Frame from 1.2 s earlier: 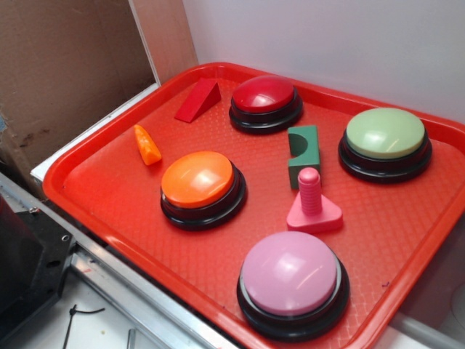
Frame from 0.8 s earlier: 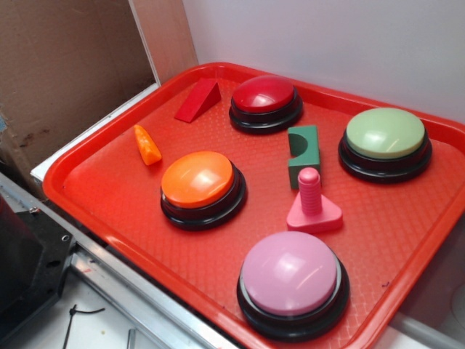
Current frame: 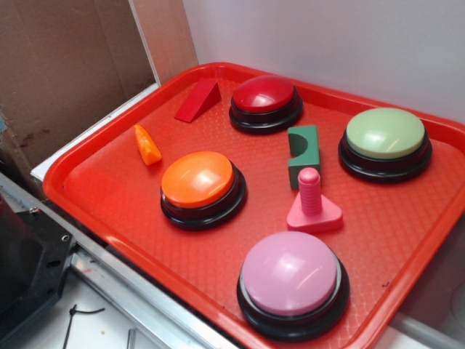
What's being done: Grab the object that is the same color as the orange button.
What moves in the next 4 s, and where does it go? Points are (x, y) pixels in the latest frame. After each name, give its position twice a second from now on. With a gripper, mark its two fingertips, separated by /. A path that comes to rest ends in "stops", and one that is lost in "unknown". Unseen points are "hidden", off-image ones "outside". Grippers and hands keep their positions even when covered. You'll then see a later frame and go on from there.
toy orange segment: (147, 145) (147, 145) (147, 145) (147, 145) (147, 145) (147, 146) (135, 150) (109, 141) (60, 57)
robot's right gripper: outside outside (64, 15)/(115, 13) (110, 105)/(155, 112) (94, 114)/(140, 116) (115, 129)/(156, 131) (126, 145)/(157, 151) (119, 132)/(138, 134) (83, 40)/(96, 39)

